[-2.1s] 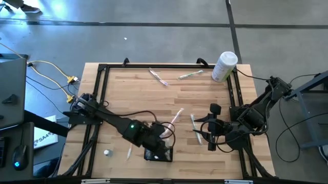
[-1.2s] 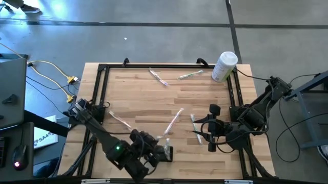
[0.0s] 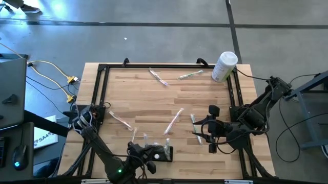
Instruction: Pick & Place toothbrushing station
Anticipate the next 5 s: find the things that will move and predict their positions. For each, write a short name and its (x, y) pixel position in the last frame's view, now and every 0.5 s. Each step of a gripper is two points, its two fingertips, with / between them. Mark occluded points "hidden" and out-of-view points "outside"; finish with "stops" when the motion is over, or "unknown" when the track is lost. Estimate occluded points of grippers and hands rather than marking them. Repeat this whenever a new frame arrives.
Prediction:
robot's left gripper: (155, 145)/(155, 145) (154, 146)/(154, 146) (154, 146)/(154, 146) (154, 147)/(156, 148) (153, 146)/(157, 149) (152, 145)/(157, 149) (148, 139)/(154, 144) (142, 137)/(148, 146) (113, 156)/(120, 165) (98, 161)/(108, 164) (99, 153)/(108, 157)

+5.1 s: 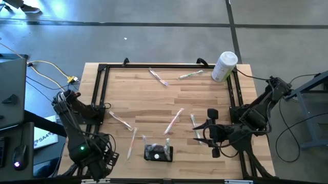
robot's left gripper: (98, 152)/(107, 156) (101, 153)/(110, 156) (103, 153)/(111, 156) (103, 152)/(112, 155) (105, 152)/(110, 154) (107, 155)/(110, 157) (111, 163)/(114, 164) (138, 156)/(141, 159) (150, 154)/(151, 158) (158, 155)/(159, 159) (157, 154)/(159, 157)
robot's right gripper: (193, 138)/(193, 130) (194, 138)/(193, 130) (194, 138)/(193, 129) (193, 136)/(193, 128) (192, 134)/(192, 126) (192, 134)/(192, 126) (194, 137)/(194, 128) (197, 136)/(198, 128) (198, 135)/(199, 127) (199, 133)/(200, 125) (203, 134)/(203, 126)

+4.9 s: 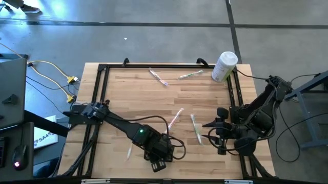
robot's right gripper: (202, 134)/(202, 126) (205, 136)/(205, 128) stops

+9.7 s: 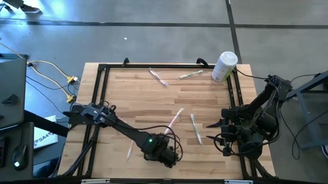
robot's left gripper: (158, 153)/(161, 155) (158, 154)/(161, 156) (159, 153)/(162, 155) (160, 154)/(163, 156) (159, 153)/(164, 157) (159, 153)/(164, 157) (160, 153)/(165, 157) (160, 152)/(165, 156) (159, 154)/(164, 158) (160, 157)/(165, 160) (163, 158)/(165, 160)

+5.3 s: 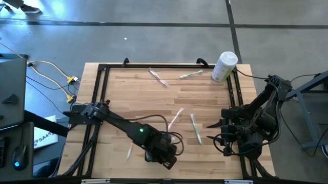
robot's left gripper: (161, 158)/(163, 160) (144, 147)/(146, 149) (138, 143)/(139, 145) (119, 131)/(121, 133) (123, 135)/(128, 139) (126, 137)/(132, 139) (128, 136)/(134, 139) (129, 137)/(135, 139) (130, 137)/(132, 138) (130, 136)/(130, 136) (128, 129)/(128, 129)
robot's right gripper: (207, 136)/(207, 128) (207, 136)/(207, 128) (204, 130)/(205, 122) (201, 126)/(202, 118) (199, 123)/(201, 116) (199, 123)/(200, 116) (197, 121)/(199, 114) (195, 118)/(197, 111) stops

